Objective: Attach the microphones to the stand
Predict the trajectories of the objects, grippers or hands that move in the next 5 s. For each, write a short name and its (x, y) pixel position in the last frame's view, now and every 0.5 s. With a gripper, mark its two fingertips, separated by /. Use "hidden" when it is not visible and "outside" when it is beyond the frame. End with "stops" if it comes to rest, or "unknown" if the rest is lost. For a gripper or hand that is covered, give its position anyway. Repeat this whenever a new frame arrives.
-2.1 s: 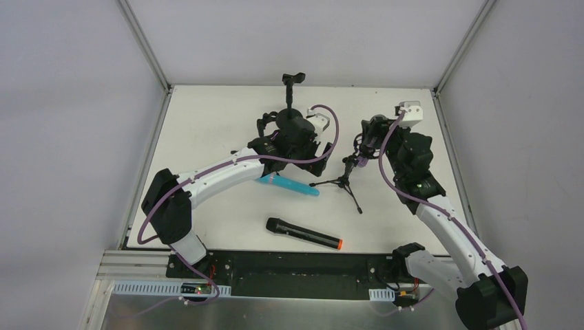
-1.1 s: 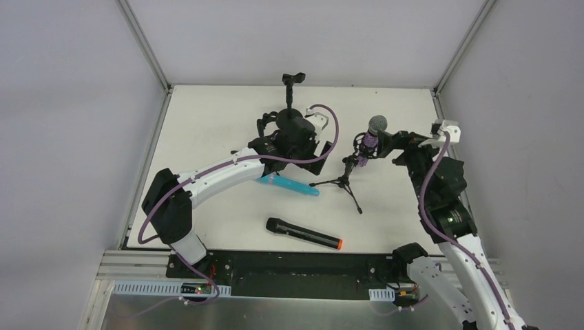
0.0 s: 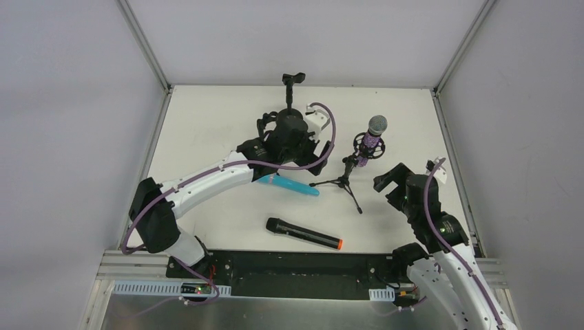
robot's left gripper: (305, 145)/(327, 162) (321, 147)/(344, 162) (343, 153)/(368, 169) (347, 150)/(363, 163) (353, 156)/(360, 162) (352, 155)/(359, 161) (346, 152)/(354, 158) stops
robot's right gripper: (377, 179)/(397, 195) (367, 190)/(383, 208) (365, 195)/(381, 213) (365, 195)/(381, 213) (364, 195)/(380, 212) (361, 190)/(379, 203) (354, 186)/(372, 195) (339, 184)/(360, 183) (332, 181)/(355, 175) (332, 173)/(352, 169) (337, 166)/(340, 165)

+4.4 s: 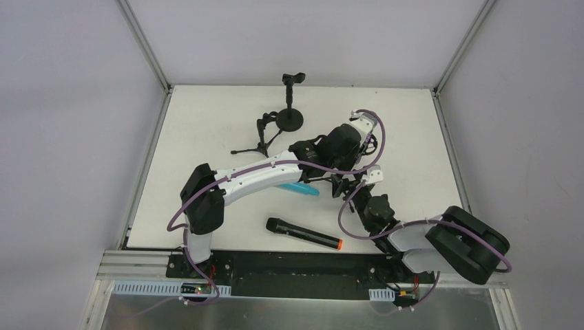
purple microphone with grey head: (363, 136) (363, 137) (363, 137) (362, 136) (361, 128) (367, 117) (371, 119) (374, 115) (371, 112) (368, 111) (364, 110)
black tripod stand with ring mount: (347, 164) (346, 164) (345, 164) (344, 164) (344, 160) (347, 155) (348, 156) (347, 155) (342, 156) stops
robot's left gripper: (345, 153)/(353, 158) (345, 153)/(353, 159) (346, 152)/(354, 158) (342, 153)/(350, 159) (342, 146)/(350, 153) (347, 133)/(355, 140) (349, 135)/(356, 143) (350, 129)/(358, 137) (348, 126)/(356, 133) stops
robot's right gripper: (332, 173)/(352, 169) (336, 166)/(342, 165) (336, 165)/(339, 164) (331, 167)/(334, 166) (329, 167)/(333, 167) (330, 165)/(333, 164) (331, 165)/(334, 165) (332, 169)/(347, 166) (342, 172)/(356, 168) (324, 165)/(337, 159) (325, 148)/(335, 146)

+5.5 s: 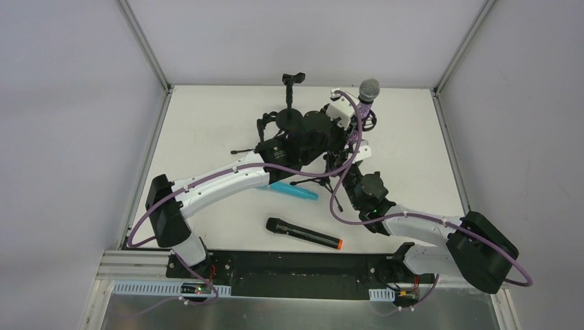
purple microphone with grey head: (362, 108) (361, 108) (368, 105) (387, 98) (402, 95) (420, 101) (431, 108) (432, 113) (430, 119) stops
black tripod stand with ring mount: (340, 152) (342, 149) (351, 144) (367, 137) (380, 133) (393, 137) (402, 141) stops
robot's left gripper: (343, 124)/(351, 131) (331, 114)/(351, 129) (314, 127)/(339, 147) (312, 153)/(332, 175) stops
robot's right gripper: (329, 144)/(331, 143) (330, 142)/(332, 141) (340, 137)/(341, 137) (353, 128)/(355, 128) (366, 124)/(367, 124) (382, 126)/(383, 127) (389, 133)/(391, 133) (389, 136)/(396, 137) (383, 139)/(399, 142) (377, 145)/(400, 150) (367, 162)/(392, 168)

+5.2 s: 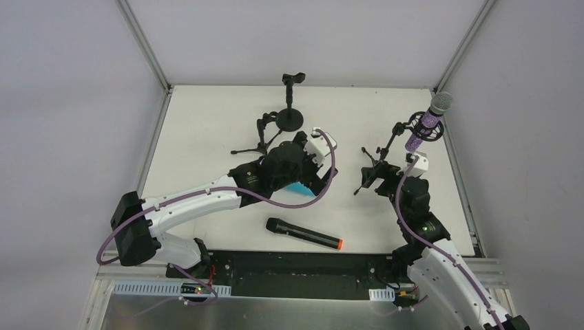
black tripod stand with clip: (263, 139) (263, 139) (263, 139) (263, 139) (263, 139) (263, 139) (262, 139) (274, 143) (286, 147) (295, 152) (297, 153)
blue microphone: (285, 184) (284, 183) (284, 183) (284, 183) (284, 183) (284, 183) (282, 185) (282, 187) (281, 190) (279, 196) (276, 202)
robot's left gripper: (312, 152)/(332, 175) (289, 128)/(312, 147) (252, 110)/(279, 117) (247, 114)/(271, 117) (258, 121)/(273, 123) (263, 121)/(271, 122) (261, 119)/(269, 121) (257, 112)/(266, 114) (282, 121)/(289, 124) (299, 135)/(306, 139) (298, 134)/(316, 147)
robot's right gripper: (364, 168)/(387, 173) (349, 177)/(371, 182) (329, 185)/(352, 187) (321, 188)/(344, 189) stops

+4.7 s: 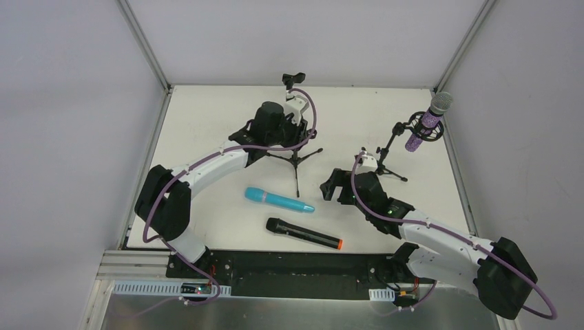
robot's left gripper: (301, 135)/(309, 140) (297, 130)/(317, 145) (291, 121)/(311, 136) (264, 106)/(287, 112) (230, 107)/(255, 102) (224, 111)/(249, 105) (226, 113)/(251, 107) stops
robot's right gripper: (321, 186)/(345, 187) (321, 187)/(345, 188) (318, 189)/(340, 189) (319, 188)/(342, 188) (298, 197)/(321, 190) (272, 206)/(292, 188) (272, 202)/(286, 184) (272, 203)/(281, 190) (276, 195)/(281, 189) (280, 198)/(289, 189) (281, 195)/(286, 189)

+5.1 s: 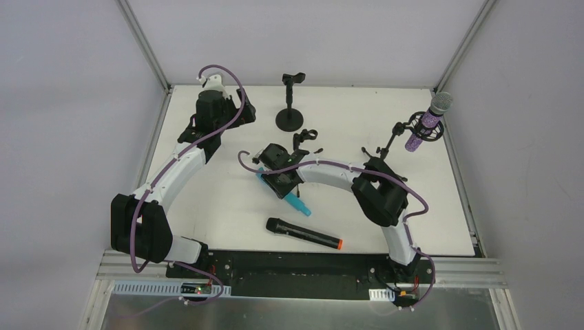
black tripod stand with clip: (297, 153) (297, 153) (297, 153) (297, 153) (298, 154) (299, 154) (301, 157) (307, 166) (313, 175) (317, 181) (317, 181)
blue microphone: (282, 191) (286, 180) (322, 161) (355, 153) (361, 155) (358, 155) (355, 155) (357, 154) stops
robot's left gripper: (229, 113)/(254, 108) (224, 108)/(251, 105) (228, 108)/(254, 106) (265, 110)/(285, 119) (290, 128)/(306, 140) (299, 136)/(312, 145) (305, 137)/(309, 141) (316, 152)/(320, 158) (323, 162)/(326, 169) (321, 160)/(326, 166) (318, 158)/(328, 170)
robot's right gripper: (281, 195)/(286, 189) (284, 183)/(290, 178) (314, 164)/(322, 159) (349, 156)/(357, 153) (345, 160)/(352, 156) (341, 161)/(348, 157) (340, 159)/(347, 155) (339, 158)/(346, 155) (342, 159)/(349, 155) (345, 158)/(353, 154) (347, 157)/(354, 154)

